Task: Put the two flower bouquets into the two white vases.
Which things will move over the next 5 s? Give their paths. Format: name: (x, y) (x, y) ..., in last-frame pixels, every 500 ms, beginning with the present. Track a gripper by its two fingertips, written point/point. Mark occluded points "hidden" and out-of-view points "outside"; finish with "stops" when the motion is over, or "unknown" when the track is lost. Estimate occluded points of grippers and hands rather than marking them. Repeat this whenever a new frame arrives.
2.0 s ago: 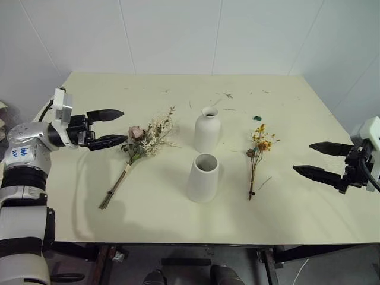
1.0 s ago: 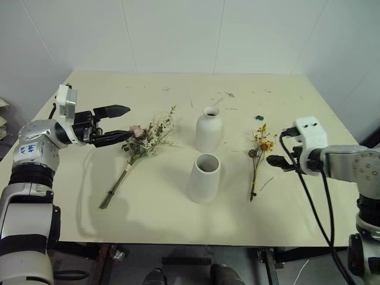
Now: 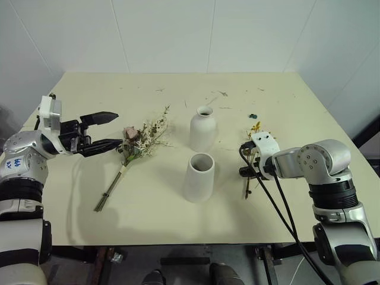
small yellow flower bouquet: (254, 156) (270, 123) (291, 82) (249, 36) (204, 23) (195, 36) (197, 48) (197, 65) (198, 82) (199, 91) (201, 91)
pink and white flower bouquet: (132, 154) (131, 155) (130, 155) (127, 156) (125, 157) (124, 157) (124, 157) (126, 157) (127, 156) (128, 156) (131, 154)
left gripper: (119, 115)/(123, 141) (122, 112)/(126, 138) (127, 109)/(132, 135) (130, 109)/(134, 135) (123, 114)/(128, 140) (118, 116)/(124, 141) (114, 114)/(122, 139) (113, 112)/(124, 133) (112, 109)/(126, 128) (112, 116)/(129, 132) (115, 147)/(130, 159)
right gripper: (252, 168)/(239, 172) (267, 136)/(259, 138) (286, 95)/(283, 96) (248, 61)/(244, 63) (203, 50)/(199, 52) (192, 64)/(188, 66) (197, 78)/(192, 82) (209, 92)/(203, 106) (222, 105)/(214, 130) (232, 122)/(227, 154) (238, 134)/(236, 168)

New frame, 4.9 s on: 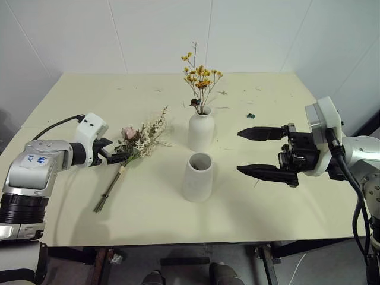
pink and white flower bouquet: (131, 154) (131, 154) (132, 155) (132, 143) (120, 75) (107, 7) (134, 14) (170, 45) (195, 61) (204, 78) (188, 112)
left gripper: (115, 142)/(131, 156) (115, 166)/(125, 173) (116, 175)/(121, 179) (118, 162)/(122, 165) (124, 101)/(128, 103) (130, 40)/(134, 42) (164, 55)/(168, 57) (196, 93)/(200, 96) (210, 115)/(214, 118) (214, 134)/(216, 137) (204, 141)/(208, 158)
right gripper: (237, 134)/(236, 168) (238, 135)/(236, 167) (239, 134)/(235, 165) (241, 133)/(236, 163) (248, 132)/(243, 162) (255, 132)/(249, 161) (272, 147)/(274, 182) (274, 152)/(275, 187) (273, 154)/(271, 187) (273, 152)/(270, 184) (275, 149)/(270, 181)

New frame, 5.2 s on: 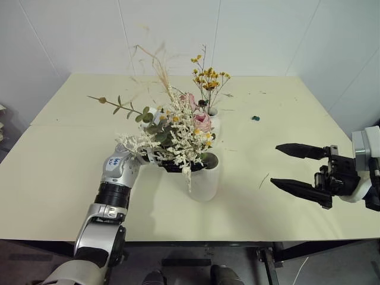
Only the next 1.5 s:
pink and white flower bouquet: (180, 128) (181, 121) (183, 120) (183, 119)
left gripper: (199, 142)/(204, 166) (189, 135)/(195, 160) (178, 130)/(184, 156) (163, 123)/(169, 148)

